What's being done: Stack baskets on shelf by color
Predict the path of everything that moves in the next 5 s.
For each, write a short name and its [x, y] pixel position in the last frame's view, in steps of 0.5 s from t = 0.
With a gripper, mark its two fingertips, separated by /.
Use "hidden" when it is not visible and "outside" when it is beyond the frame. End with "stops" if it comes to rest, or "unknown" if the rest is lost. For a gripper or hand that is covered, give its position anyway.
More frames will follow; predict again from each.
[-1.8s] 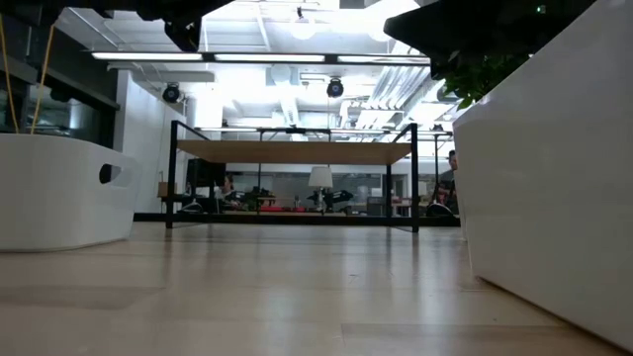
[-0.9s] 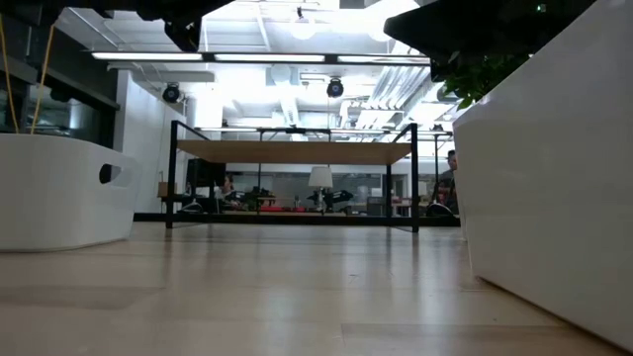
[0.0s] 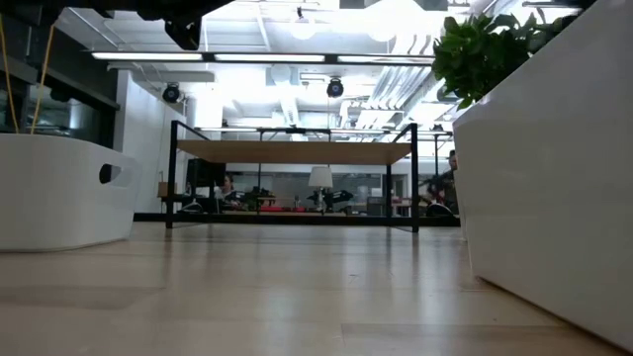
white plastic basket with handles: [579, 183] [579, 183] [579, 183] [579, 183] [579, 183] [579, 183] [579, 183] [579, 183] [577, 184] [571, 187] [557, 185]
white plastic basket with handles: hidden hidden hidden hidden hidden [468, 20] [517, 3] [589, 7] [584, 7] [563, 34] hidden
left gripper: [233, 1]/[226, 0] [233, 1]/[226, 0] [233, 1]/[226, 0] outside outside outside outside outside outside [243, 7]/[239, 1] [244, 8]/[240, 1]
right gripper: outside [564, 64]/[593, 54] [603, 124]/[623, 114] [603, 115]/[618, 108] [603, 109]/[613, 104] outside outside outside outside outside outside

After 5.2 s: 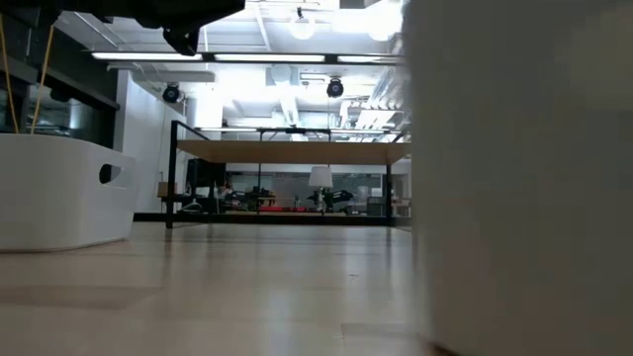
white plastic basket with handles: [549, 183] [490, 183] [490, 183] [490, 183] [493, 183] [492, 181] [492, 181] [496, 181] stops
white plastic basket with handles: hidden [485, 44] [474, 54] [473, 54] [476, 54] [480, 55] [480, 59] [480, 83] [482, 105] [492, 138] [492, 138]

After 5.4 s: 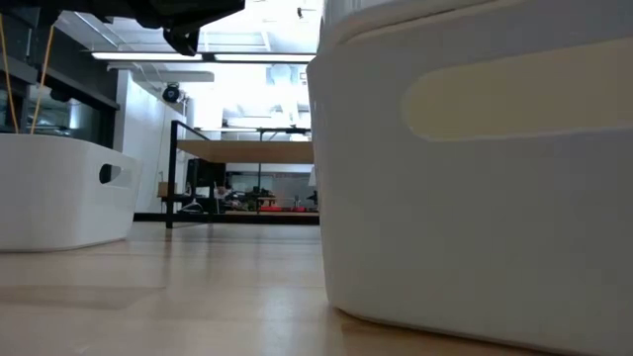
white plastic basket with handles: [497, 181] [497, 181] [497, 181] [501, 181] [507, 182] [527, 183] [529, 185] [529, 185] [531, 185] [540, 186] [549, 187]
white plastic basket with handles: [492, 138] [492, 138] [492, 138] [496, 140] [502, 143] [524, 163] [526, 166] [526, 166] [528, 166] [537, 167] [546, 168]
right gripper: outside outside outside outside outside [532, 85]/[539, 75] [509, 22]/[520, 16] [516, 42]/[527, 38] [498, 65]/[515, 64] [543, 80]/[559, 75] [587, 94]/[602, 87]

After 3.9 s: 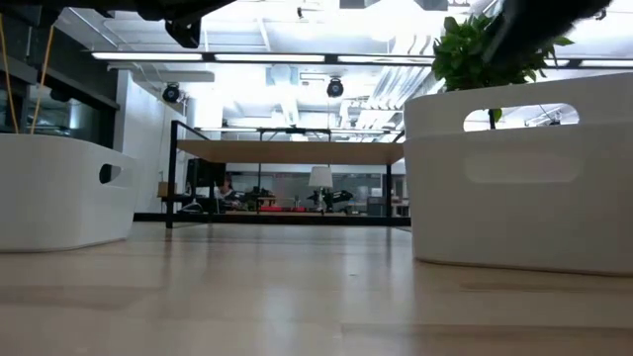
white plastic basket with handles: [529, 185] [538, 186] [547, 187] [558, 189] [568, 193] [567, 193] [557, 192] [544, 192] stops
white plastic basket with handles: [526, 166] [535, 167] [545, 168] [556, 171] [566, 174] [565, 174] [555, 174] [542, 175] stops
right gripper: [490, 62]/[506, 61] [534, 77]/[550, 73] [578, 91]/[593, 85] [602, 112]/[617, 104] [536, 120]/[552, 114] [476, 125]/[491, 121] [439, 149]/[451, 147] [423, 119]/[434, 117] [420, 30]/[428, 25] [432, 3]/[439, 0] [434, 2]/[442, 0]

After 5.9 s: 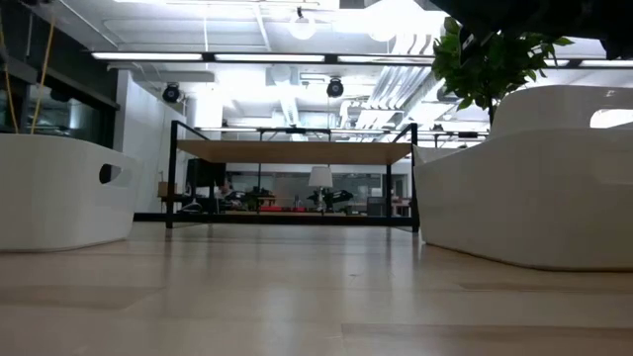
white plastic basket with handles: [47, 193] [47, 193] [53, 193] [80, 167] [207, 59] [370, 52] [450, 66] [529, 79] [529, 111] [524, 119] [522, 121]
left gripper: outside outside outside outside [143, 46]/[140, 34] [301, 54]/[297, 40] [382, 75]/[377, 54] [464, 96]/[458, 67] [439, 118]/[437, 94] [434, 119]/[433, 93] [430, 119]/[431, 91]

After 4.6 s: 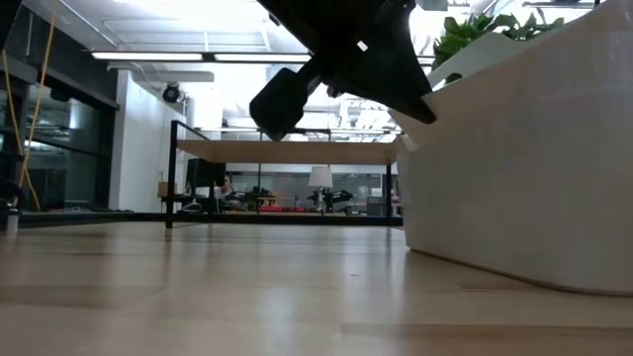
white plastic basket with handles: [522, 121] [522, 121] [522, 121] [522, 121] [522, 121] [522, 121] [522, 121] [522, 121] [522, 121] [522, 121] [519, 103]
left gripper: [432, 121]/[432, 93] [429, 119]/[431, 91] [422, 96]/[447, 61] [318, 32]/[338, 18] outside outside outside outside outside outside outside

